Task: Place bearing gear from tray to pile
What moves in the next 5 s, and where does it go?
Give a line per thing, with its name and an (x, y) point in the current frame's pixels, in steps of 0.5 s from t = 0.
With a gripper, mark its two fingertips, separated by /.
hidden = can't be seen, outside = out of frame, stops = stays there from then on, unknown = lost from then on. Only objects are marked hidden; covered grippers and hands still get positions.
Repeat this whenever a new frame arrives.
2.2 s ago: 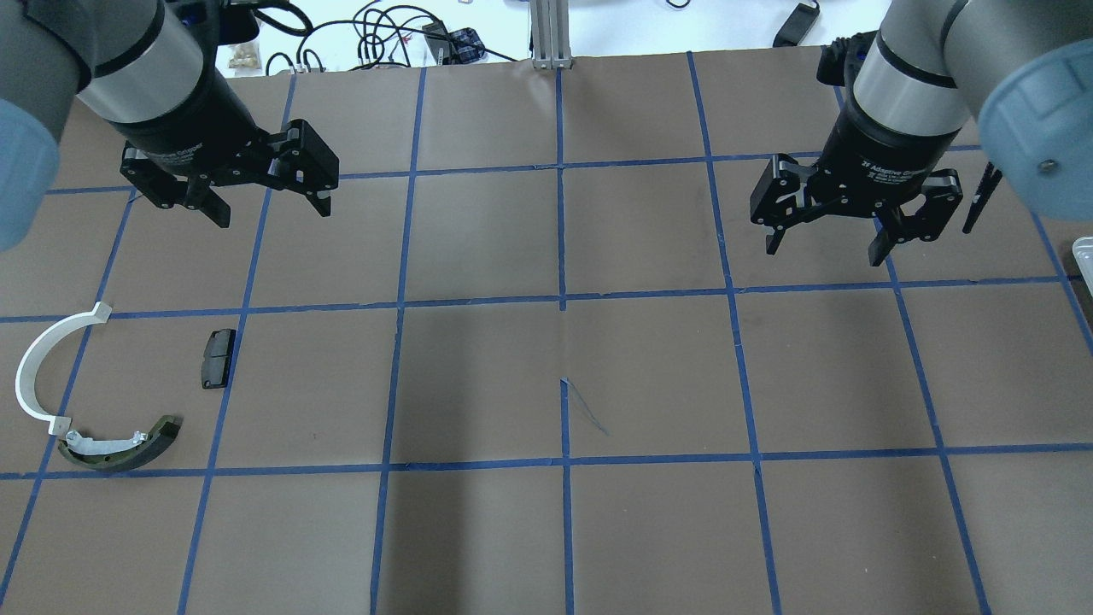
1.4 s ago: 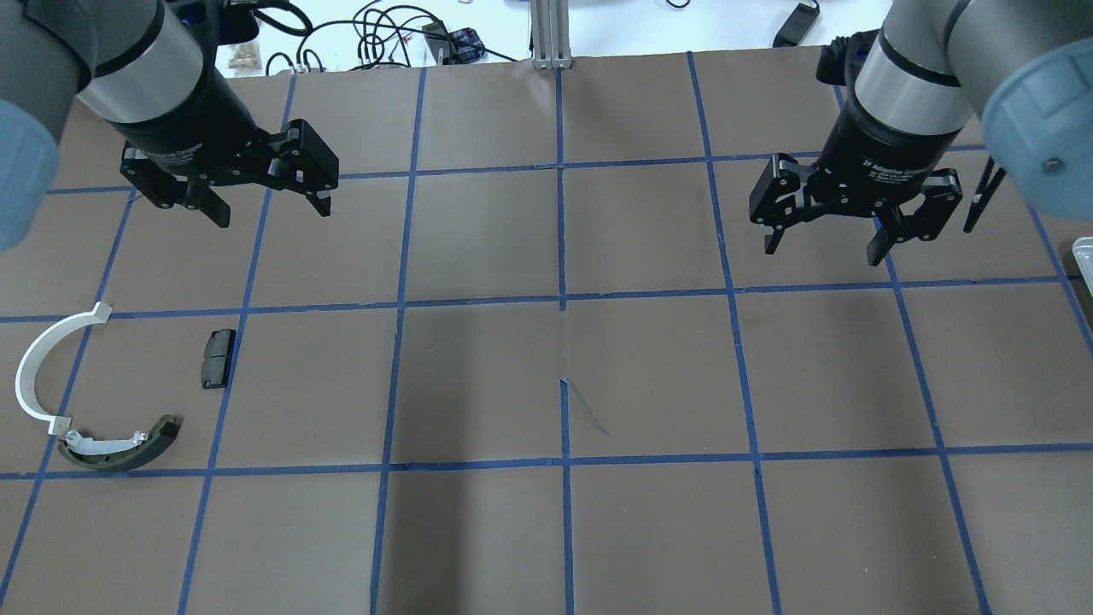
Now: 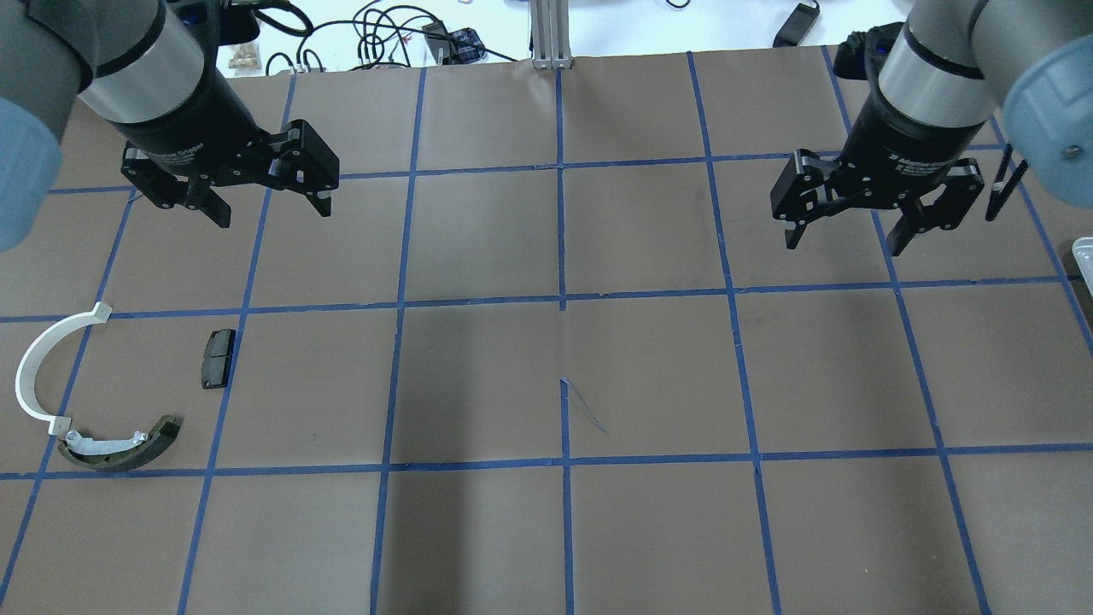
robot's right gripper: (794, 242)/(888, 249) (911, 232)/(1000, 229) (1032, 238)/outside outside outside outside outside outside outside outside outside

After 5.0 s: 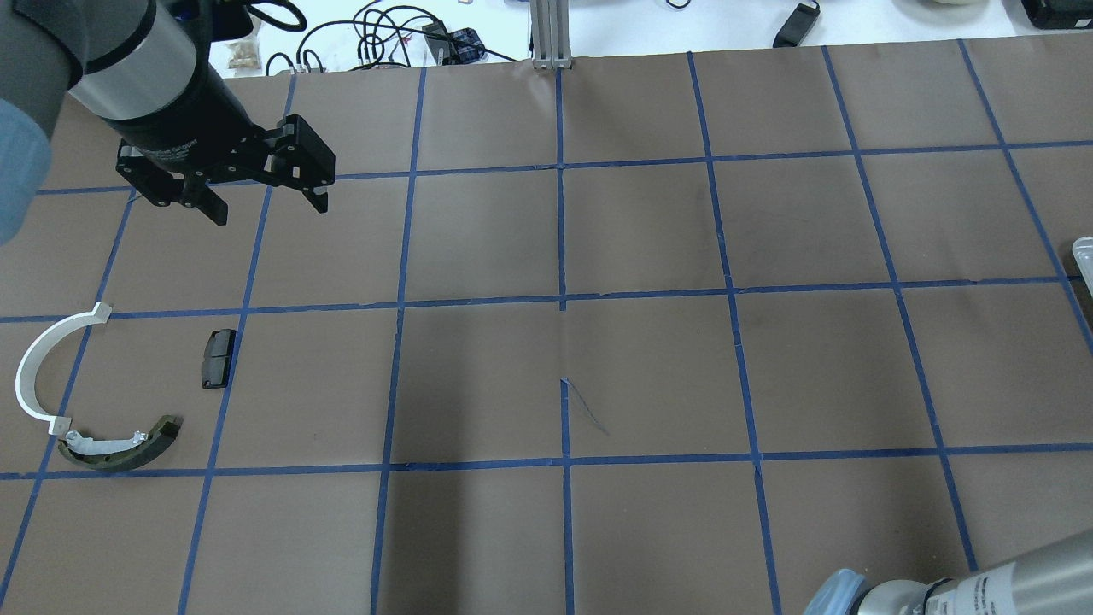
small black bearing gear: hidden (947, 256) (745, 258) (611, 296) (557, 318) (510, 338) (505, 345) (500, 353) stops
robot's left gripper: (230, 216)/(322, 204) (230, 216)/(321, 204) (230, 216)/(321, 204) (230, 216)/(322, 205) (231, 217)/(322, 206) (251, 229)/(337, 218) (313, 283)/(383, 274) (366, 344)/(429, 338) (461, 355)/(521, 348) (479, 361)/(538, 359) (485, 361)/(527, 360)
robot's right gripper: outside (950, 249)/(959, 247) (743, 254)/(753, 254) (601, 295)/(611, 296) (533, 333)/(543, 334) (507, 336)/(517, 338) (495, 327)/(539, 334) (576, 283)/(641, 288) (747, 248)/(814, 248) (911, 252)/(977, 245) (1054, 271)/outside

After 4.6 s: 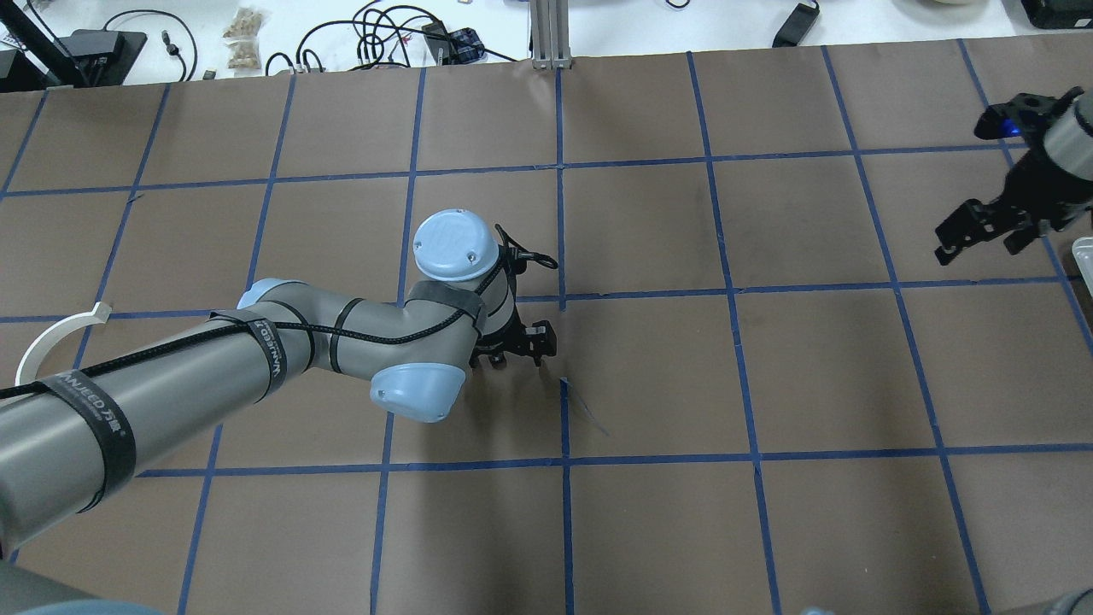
small black bearing gear: (497, 359) (497, 359) (436, 325) (324, 303) (199, 315) (183, 341) stops
small black bearing gear: hidden hidden hidden hidden hidden hidden hidden hidden hidden (893, 224) (742, 257)
robot's left gripper: (478, 360)/(536, 359) (493, 361)/(519, 361) (455, 326)/(475, 324) (295, 294)/(314, 290) (179, 321)/(197, 320) (155, 329)/(185, 328) (133, 323)/(192, 322) (191, 280)/(252, 269) (260, 198)/(340, 184) (280, 182)/(366, 175) (279, 184)/(366, 178)
robot's right gripper: (945, 256)/(1011, 247) (1076, 277)/outside outside outside outside outside outside outside outside (934, 219)/(950, 218) (711, 238)/(728, 240)

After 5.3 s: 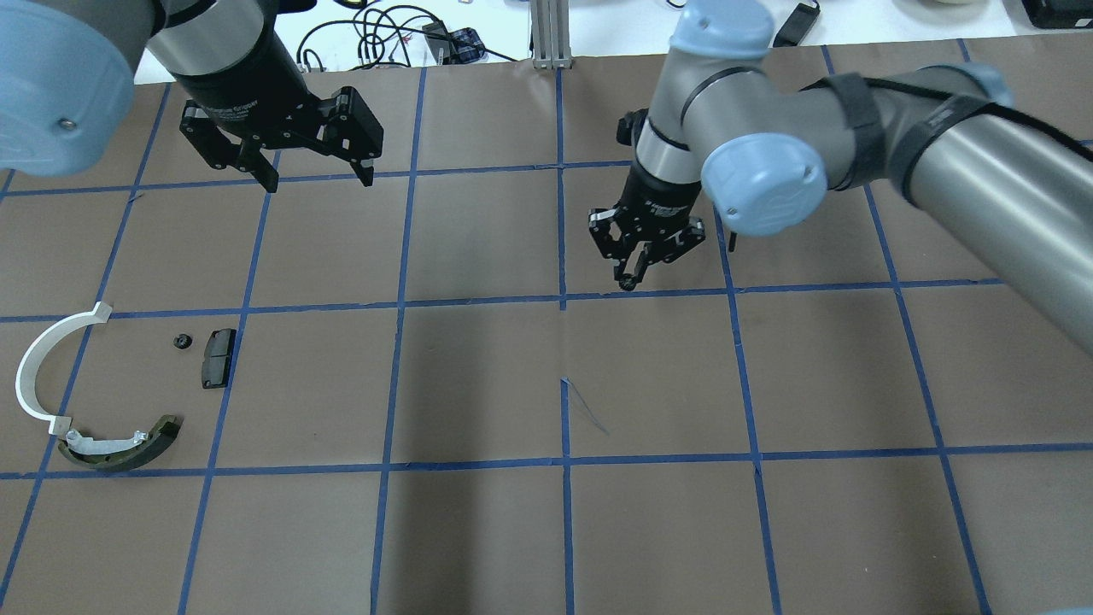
small black bearing gear: (627, 282) (542, 331) (514, 342) (509, 343) (509, 343) (509, 343) (509, 343) (456, 330) (365, 308) (221, 321) (154, 333)
robot's left gripper: (279, 185)/(366, 179) (282, 186)/(368, 180) (286, 196)/(371, 190) (347, 283)/(415, 278) (418, 325)/(479, 320) (469, 341)/(529, 335) (482, 348)/(523, 344) (491, 329)/(506, 328) (378, 306)/(393, 304) (212, 322)/(227, 322) (147, 333)/(163, 334)
robot's right gripper: (619, 275)/(635, 276) (534, 325)/(549, 326) (502, 326)/(526, 327) (540, 261)/(604, 269) (659, 228)/(730, 239) (736, 234)/(822, 247) (769, 247)/(859, 253) (777, 246)/(869, 252) (789, 261)/(883, 264) (791, 262)/(885, 266) (782, 256)/(877, 263)

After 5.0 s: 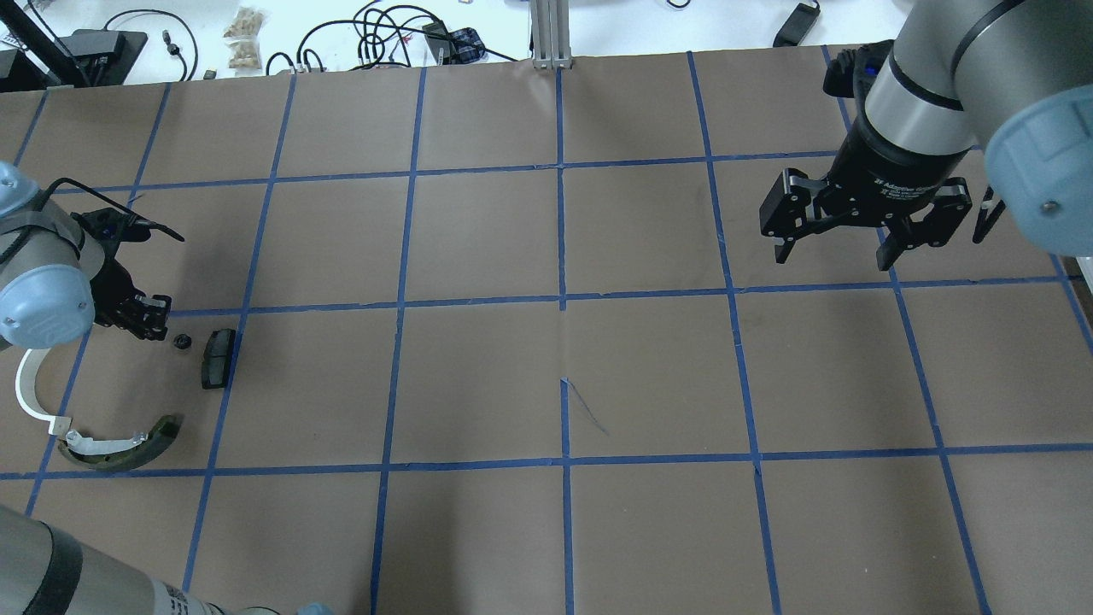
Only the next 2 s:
robot's left gripper: (147, 333)/(163, 334) (122, 324)/(169, 326) (169, 301)/(238, 295) (256, 267)/(336, 252) (256, 239)/(347, 222)

